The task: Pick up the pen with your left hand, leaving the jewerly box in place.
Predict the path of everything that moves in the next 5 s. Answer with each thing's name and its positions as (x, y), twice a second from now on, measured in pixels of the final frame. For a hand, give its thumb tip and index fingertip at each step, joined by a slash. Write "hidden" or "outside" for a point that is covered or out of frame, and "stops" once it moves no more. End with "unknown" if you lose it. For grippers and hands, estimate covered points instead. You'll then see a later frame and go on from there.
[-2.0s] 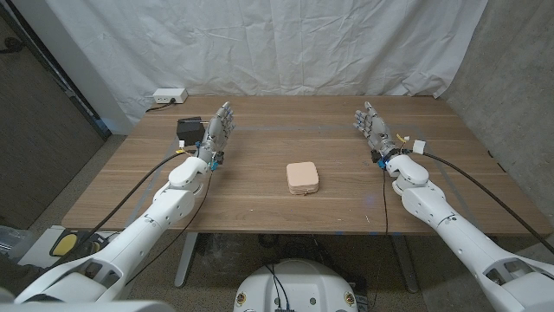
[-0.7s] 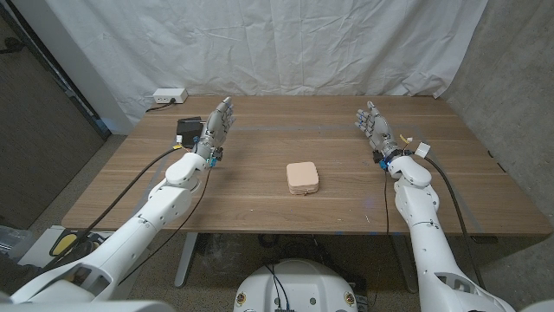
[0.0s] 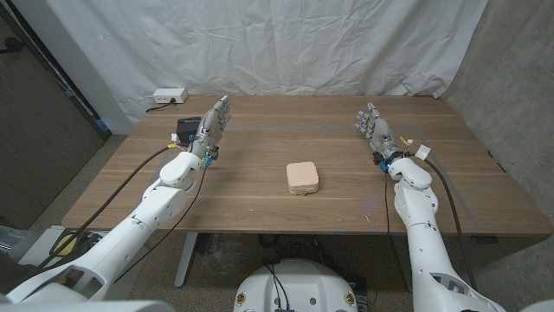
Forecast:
left robot hand: (227, 96)/(229, 103) (224, 92)/(227, 98) (222, 89)/(225, 93) (220, 85)/(223, 88) (223, 84)/(221, 84) (225, 83)/(220, 79) (224, 83)/(217, 77) (223, 86)/(215, 77) (223, 89)/(211, 77) (223, 94)/(211, 78) (222, 96)/(214, 81)

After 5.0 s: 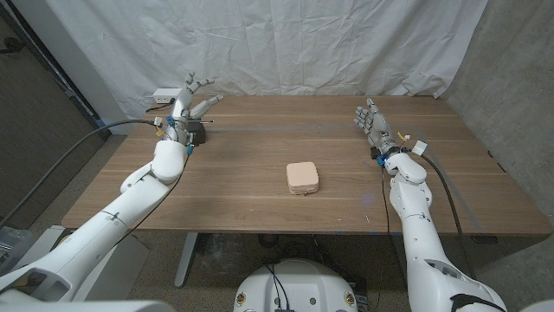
left robot hand: (222, 96)/(214, 81) (217, 97)/(211, 83) (213, 97)/(209, 83) (210, 95)/(206, 79) (211, 95)/(206, 76) (210, 96)/(205, 78) (210, 98)/(207, 80) (209, 101)/(208, 84) (208, 105)/(207, 87) (206, 108)/(204, 91) (205, 111)/(203, 95)
right robot hand: (369, 99)/(357, 107) (368, 99)/(357, 107) (366, 99)/(356, 107) (366, 99)/(355, 107) (366, 98)/(355, 107) (365, 97)/(355, 106) (365, 96)/(354, 106) (367, 93)/(355, 103) (370, 90)/(358, 99) (373, 88)/(360, 98) (375, 88)/(362, 97)

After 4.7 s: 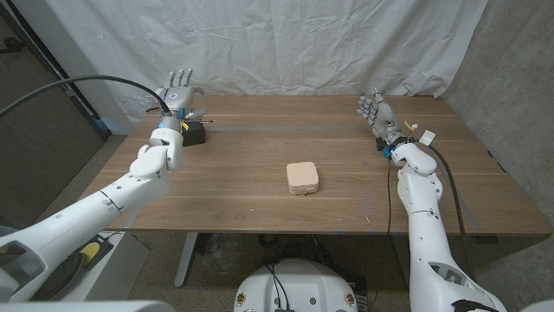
left robot hand: (205, 110)/(203, 93) (205, 112)/(203, 96) (204, 115)/(203, 99) (203, 116)/(203, 102) (202, 117)/(202, 104) (200, 119)/(201, 107) (198, 120)/(200, 109) (198, 120)/(201, 110) (200, 121)/(203, 113) stops
right robot hand: (374, 88)/(361, 97) (376, 88)/(363, 97) (379, 88)/(365, 97) (382, 87)/(368, 97) (385, 86)/(371, 96) stops

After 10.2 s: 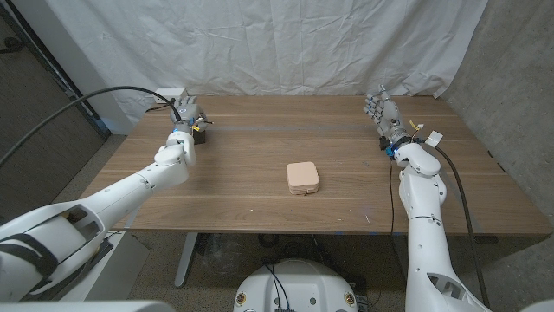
thin pen: (198, 122) (198, 121) (198, 121) (198, 120) (197, 119) (195, 118) (194, 116) (194, 113) (193, 109) (193, 105) (192, 101)
left robot hand: (203, 123)/(206, 120) (203, 122)/(206, 120) (202, 122)/(206, 119) (202, 121)/(205, 119) (201, 121)/(205, 118) (200, 119)/(204, 117) (199, 118)/(203, 116) (199, 115)/(202, 112) (199, 111)/(202, 108) (198, 107)/(201, 104) (198, 103)/(200, 100)

